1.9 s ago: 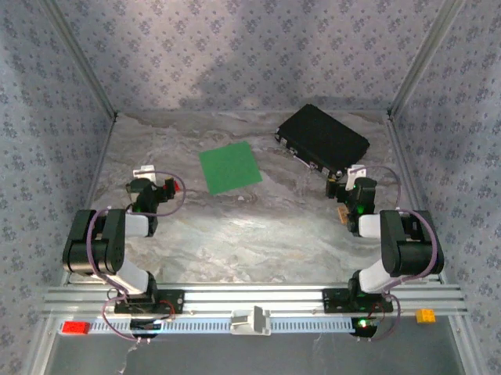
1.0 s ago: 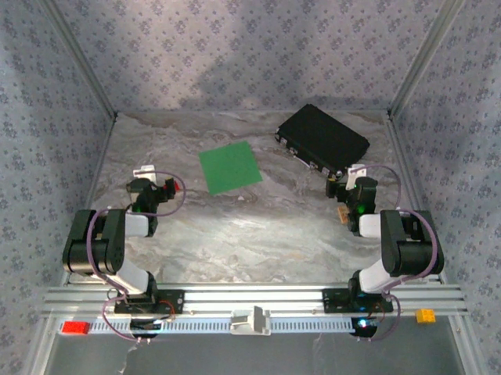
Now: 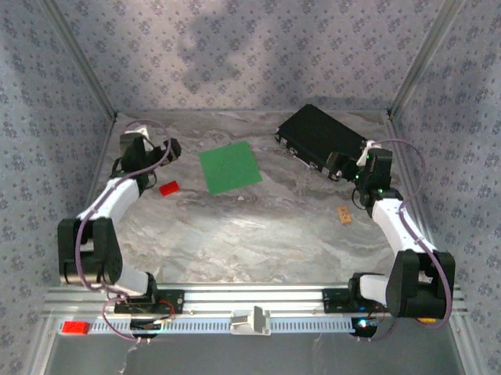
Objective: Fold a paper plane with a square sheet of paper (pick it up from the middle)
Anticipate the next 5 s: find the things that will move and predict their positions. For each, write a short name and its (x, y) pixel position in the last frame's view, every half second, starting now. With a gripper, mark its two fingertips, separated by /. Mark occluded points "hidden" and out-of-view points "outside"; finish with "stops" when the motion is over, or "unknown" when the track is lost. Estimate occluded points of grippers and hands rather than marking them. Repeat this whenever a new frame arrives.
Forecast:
green square sheet of paper: (230, 167) (233, 170) (237, 173) (241, 183) (245, 195) (247, 204) (245, 212) (244, 216) stops
robot's left gripper: (152, 155)/(175, 145) (212, 163)/(232, 156) (223, 176)/(242, 172) (235, 203)/(252, 206) (235, 194)/(253, 194) (238, 204)/(256, 203) (232, 216)/(251, 217) (237, 209)/(261, 208) (231, 214)/(257, 215) stops
robot's right gripper: (334, 158)/(358, 167) (310, 170)/(330, 181) (306, 176)/(325, 188) (300, 185)/(320, 197) (295, 189)/(315, 200) (294, 189)/(314, 201) (298, 188)/(318, 201) stops

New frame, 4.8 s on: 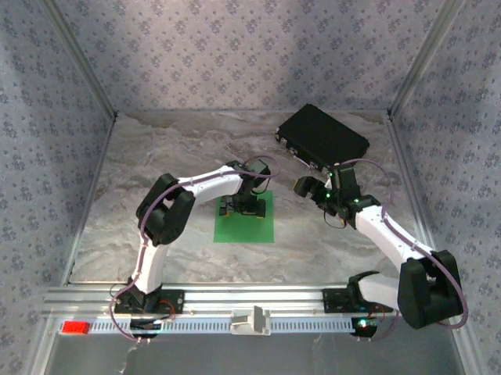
green square sheet of paper: (244, 216) (244, 216) (244, 216) (244, 216) (244, 215) (245, 216) (245, 216) (247, 216) (258, 210) (270, 206) (273, 210)
robot's left gripper: (230, 215)/(256, 217) (230, 214)/(256, 215) (230, 214)/(256, 215) (231, 215)/(256, 216) (232, 214)/(257, 216) (231, 214)/(257, 216) (233, 215)/(258, 217) (237, 215)/(256, 216) (246, 207)/(258, 207) (266, 202)/(273, 197) (265, 210)/(272, 206)
robot's right gripper: (298, 187)/(318, 200) (298, 187)/(318, 200) (298, 187)/(318, 200) (298, 188)/(318, 201) (299, 188)/(319, 201) (299, 188)/(319, 201) (299, 187)/(319, 201) (299, 187)/(319, 201) (302, 188)/(322, 202) (314, 187)/(331, 202) (309, 187)/(324, 200)

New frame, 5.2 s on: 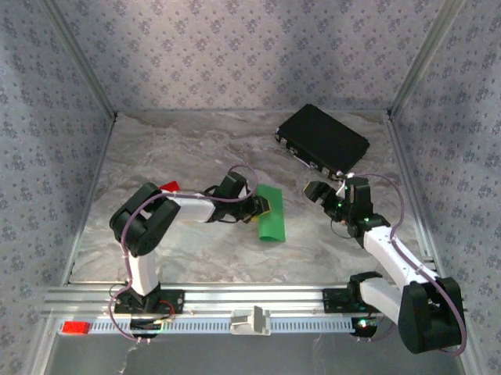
robot's left gripper: (261, 215)/(269, 210) (253, 214)/(266, 210) (249, 214)/(260, 211) stops
robot's right gripper: (307, 189)/(322, 202) (306, 190)/(321, 203) (303, 191)/(318, 205) (302, 192)/(318, 205) (302, 192)/(318, 205) (302, 191)/(318, 204) (298, 193)/(313, 205) (291, 194)/(307, 206) (285, 198)/(298, 208) (276, 207)/(277, 207) (268, 211)/(268, 211)

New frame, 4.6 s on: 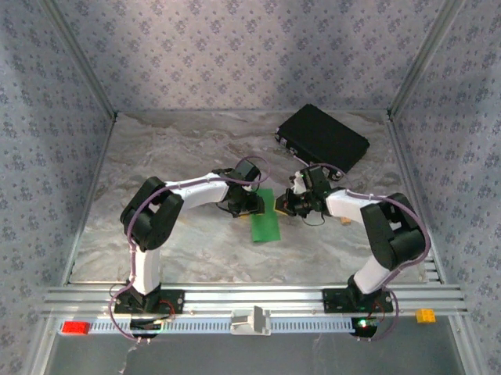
robot's left gripper: (247, 216)/(260, 213) (247, 216)/(260, 214) (247, 214)/(262, 212) (260, 198)/(260, 198) (262, 206)/(262, 206) (255, 212)/(255, 212) (256, 202)/(256, 202) (253, 201)/(253, 201) (255, 195)/(255, 195) (252, 194)/(252, 194) (244, 184)/(244, 184)

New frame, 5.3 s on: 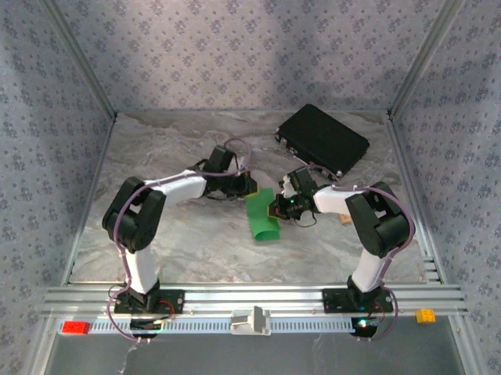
robot's left gripper: (257, 191)/(257, 191) (255, 220)/(255, 220) (255, 215)/(255, 215) (256, 227)/(256, 227) (256, 225)/(256, 224) (257, 233)/(258, 233) (256, 241)/(256, 241) (254, 234)/(254, 234) (255, 217)/(256, 216) (256, 208)/(257, 207) (256, 201)/(257, 201)

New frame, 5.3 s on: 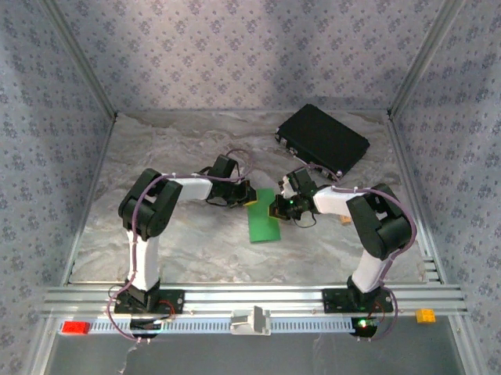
robot's left gripper: (256, 201)/(257, 200) (256, 194)/(257, 193) (255, 196)/(256, 196) (256, 196)/(256, 196) (256, 196)/(256, 196) (256, 196)/(256, 196) (256, 196)/(256, 196) (256, 196)/(257, 196) (257, 196)/(257, 196) (257, 191)/(265, 188) (256, 210)/(267, 212)
robot's right gripper: (271, 215)/(271, 215) (271, 215)/(271, 215) (274, 209)/(280, 211) (279, 230)/(287, 234) (278, 233)/(284, 236) (275, 232)/(282, 235) (272, 228)/(278, 232) (270, 220)/(276, 225) (271, 217)/(274, 220) stops

